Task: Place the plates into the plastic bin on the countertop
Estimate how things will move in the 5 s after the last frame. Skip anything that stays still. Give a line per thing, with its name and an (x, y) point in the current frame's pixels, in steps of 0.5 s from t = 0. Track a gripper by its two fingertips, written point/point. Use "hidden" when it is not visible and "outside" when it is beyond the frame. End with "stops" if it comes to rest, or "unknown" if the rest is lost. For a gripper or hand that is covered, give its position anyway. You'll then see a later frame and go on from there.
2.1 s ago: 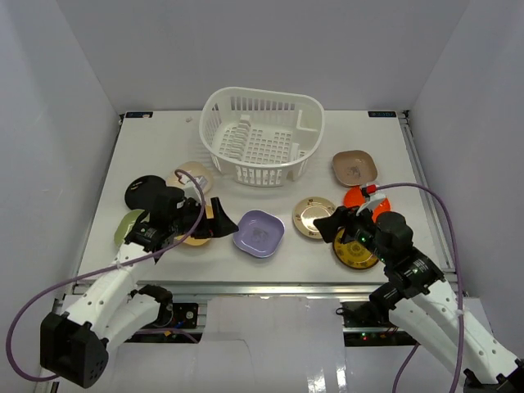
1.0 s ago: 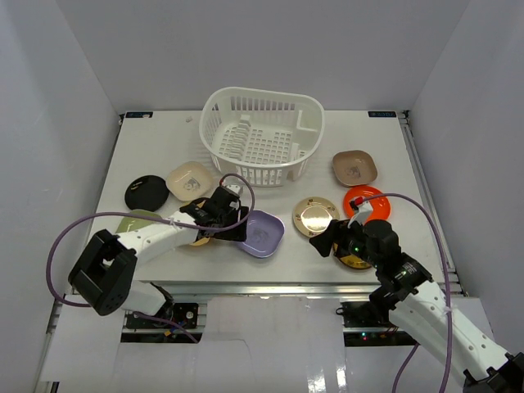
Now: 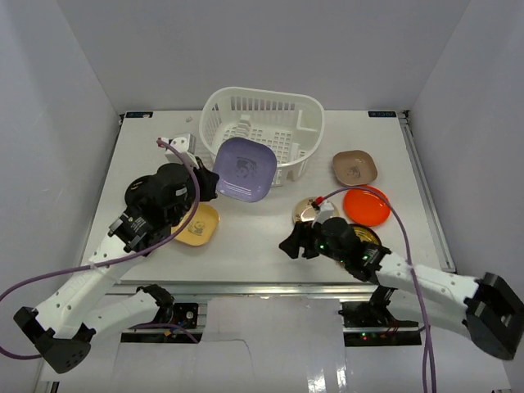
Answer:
purple square plate: (244, 170) (244, 151) (249, 144) (260, 132) (264, 141) (268, 149) (268, 149) (268, 149) hidden hidden hidden
yellow square plate: (196, 224) (196, 226) (196, 230) (230, 229) (272, 190) (301, 153) (267, 134) (269, 149) stops
cream square plate: hidden (190, 181) (190, 181) (190, 181) (190, 181) (190, 181) (190, 181) (191, 180) (199, 175) (194, 162) (201, 131)
brown square plate: (355, 168) (355, 168) (355, 168) (355, 168) hidden hidden (355, 168) (355, 168) (355, 168) (355, 168) (359, 156)
robot's left gripper: (217, 175)/(217, 175) (217, 153)/(217, 153) (220, 150)/(220, 150) (235, 129)/(235, 129) (241, 139)/(245, 139) (220, 115)/(245, 111) (173, 193)/(194, 179) (175, 206)/(192, 190) (185, 190)/(185, 190) (176, 177)/(176, 177) (166, 129)/(166, 129)
robot's right gripper: (279, 245)/(294, 241) (207, 219)/(226, 219) (215, 225)/(217, 225) (252, 225)/(252, 225) (311, 203)/(311, 203) (324, 140)/(324, 140) (287, 123)/(287, 123) (278, 129)/(294, 129) (382, 158)/(395, 168) (378, 169)/(389, 178) (372, 175)/(372, 175)

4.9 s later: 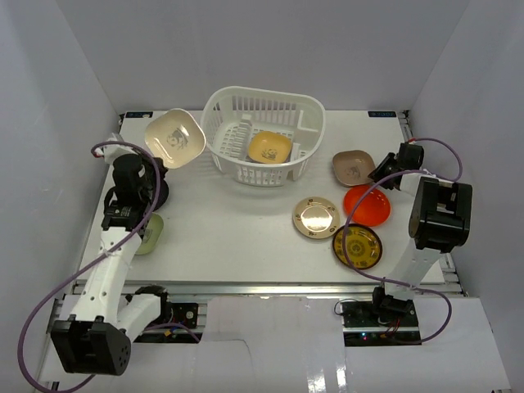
cream square plate: (175, 138) (262, 112) (269, 143) (269, 148) (269, 148) hidden hidden hidden hidden hidden hidden
brown square plate: (355, 168) (371, 128) (314, 99) (272, 119) (268, 142) (269, 147) stops
green square plate: (140, 232) (140, 232) (140, 232) (140, 232) (140, 232) (140, 232) (140, 232) (147, 233) (182, 223) (256, 128) (277, 130)
robot's left gripper: (161, 158)/(161, 158) (242, 112)/(242, 112) (241, 146)/(259, 144) (164, 135)/(183, 124) (131, 196)/(145, 179) (120, 202)/(132, 184) (115, 160)/(134, 142) (125, 168)/(145, 151) (122, 176)/(142, 158) (130, 190)/(146, 170) (133, 220)/(144, 199)
robot's right gripper: (370, 175)/(374, 178) (391, 143)/(391, 143) (343, 102)/(343, 102) (290, 119)/(290, 119) (274, 124)/(292, 122) (207, 181)/(223, 174) (162, 224)/(179, 218) (161, 225)/(165, 225) (206, 218)/(206, 218) (297, 96)/(297, 96) (300, 126)/(300, 125)

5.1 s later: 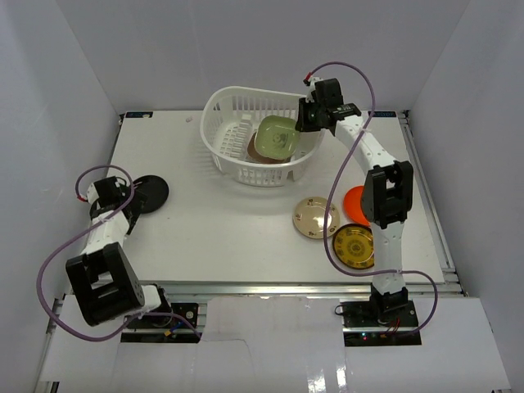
green square plate: (277, 138) (269, 147) (269, 147) (269, 147) (269, 147) (269, 147) (269, 147) (269, 147) hidden hidden hidden
black round plate: (147, 193) (148, 193) (153, 185) (164, 147) (233, 115) (267, 135) (270, 150) stops
orange round plate: (366, 205) (366, 205) (366, 205) (366, 205) (365, 205) (363, 193) (361, 139) (277, 111) (273, 136) (271, 140) (271, 140)
robot's left gripper: (133, 222)/(144, 201) (136, 216)/(144, 197) (140, 201)/(140, 201) (144, 168)/(144, 168) (214, 119)/(214, 119) (248, 137)/(248, 137) (245, 143)/(263, 137) (220, 110)/(245, 105) (228, 221)/(248, 216) (264, 231)/(283, 227) (291, 223)/(302, 221)
robot's right gripper: (297, 127)/(300, 127) (293, 128)/(308, 127) (323, 190)/(337, 194) (390, 210)/(400, 225) (378, 217)/(383, 227) (378, 216)/(378, 216) (378, 155)/(378, 155) (292, 115)/(292, 115) (282, 131)/(290, 132) (323, 151)/(332, 153) (352, 220)/(365, 226)

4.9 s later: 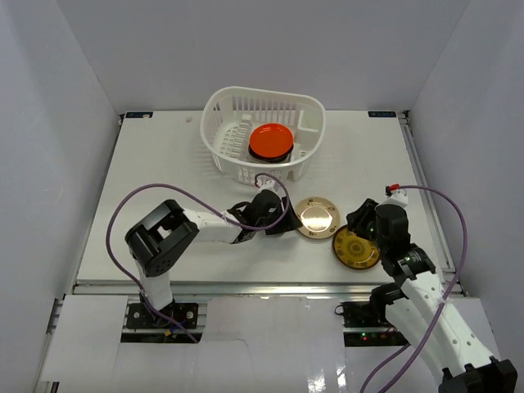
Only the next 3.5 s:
beige round plate: (316, 217) (312, 224) (311, 215) (303, 197) (289, 137) (259, 134) (261, 142) (261, 142)
yellow patterned plate with dark rim: (357, 246) (361, 249) (362, 249) (355, 235) (360, 198) (329, 150) (284, 120) (261, 144)
robot's left gripper: (286, 227)/(301, 224) (298, 217)/(298, 217) (287, 210)/(287, 210) (272, 206)/(272, 206) (267, 137)/(267, 137) (241, 132)/(241, 132) (228, 131)/(250, 123) (198, 129)/(223, 125)
robot's right gripper: (349, 215)/(357, 218) (362, 234)/(381, 249) (385, 245)/(400, 266) (370, 246)/(370, 246) (383, 211)/(383, 211) (356, 154)/(356, 154) (308, 117)/(308, 117) (278, 130)/(297, 134)

